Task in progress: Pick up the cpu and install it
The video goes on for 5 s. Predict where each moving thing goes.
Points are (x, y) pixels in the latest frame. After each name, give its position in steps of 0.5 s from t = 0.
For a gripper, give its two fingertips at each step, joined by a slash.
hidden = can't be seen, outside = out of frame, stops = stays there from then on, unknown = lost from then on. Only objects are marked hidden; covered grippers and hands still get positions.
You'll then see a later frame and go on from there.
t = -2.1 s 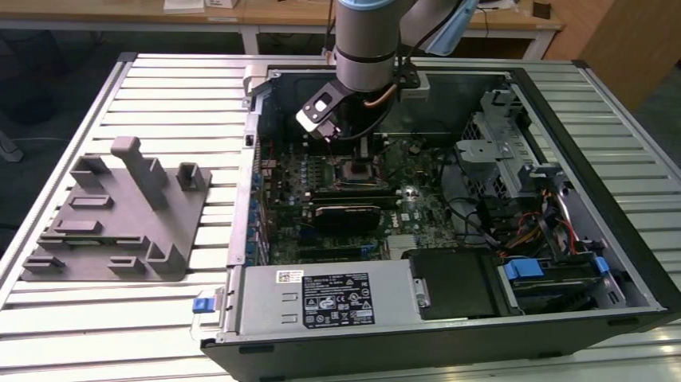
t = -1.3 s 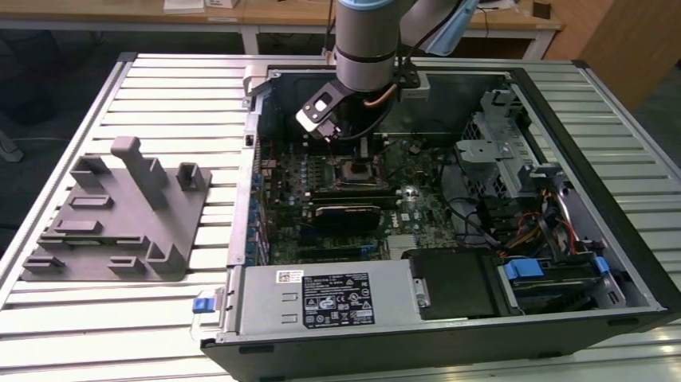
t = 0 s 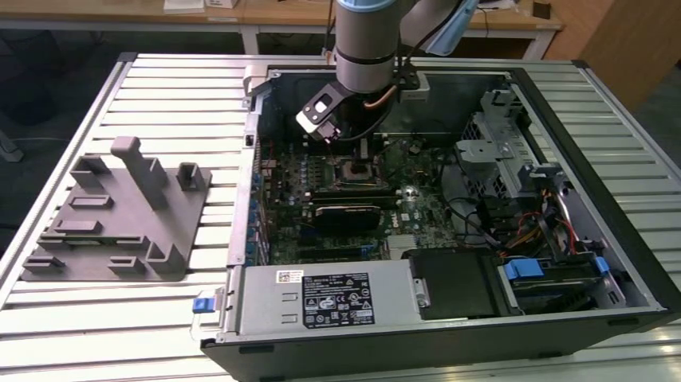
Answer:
gripper: (358, 170)/(358, 170) (358, 170)/(358, 170) (358, 170)/(358, 170) (358, 170)/(358, 170) (358, 169)/(358, 169) (358, 166)/(358, 166) (359, 162)/(359, 162) (360, 157)/(359, 156) (360, 151)/(360, 151) stops

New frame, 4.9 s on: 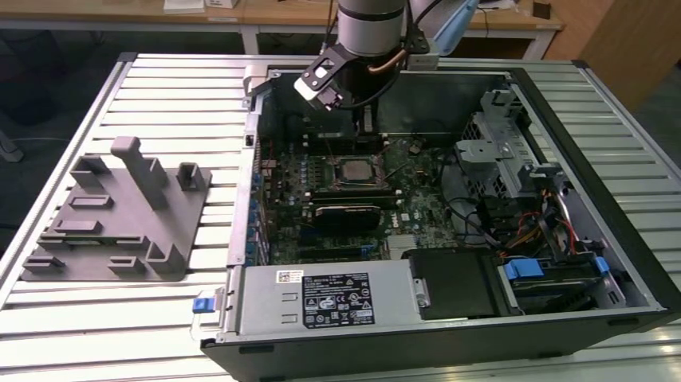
gripper: (361, 149)/(361, 149) (361, 149)/(361, 148) (361, 148)/(361, 148) (361, 146)/(361, 146) (361, 144)/(361, 143) (362, 141)/(362, 141) (362, 138)/(362, 138) (362, 136)/(362, 135) stops

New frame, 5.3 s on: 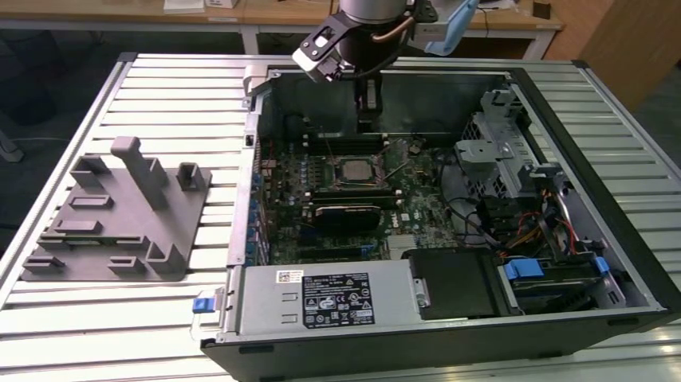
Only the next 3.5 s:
gripper: (363, 131)/(363, 130) (363, 129)/(363, 129) (364, 126)/(364, 126) (364, 125)/(364, 125) (367, 125)/(367, 125) (376, 125)/(376, 125) (386, 125)/(386, 125) (396, 126)/(396, 125)

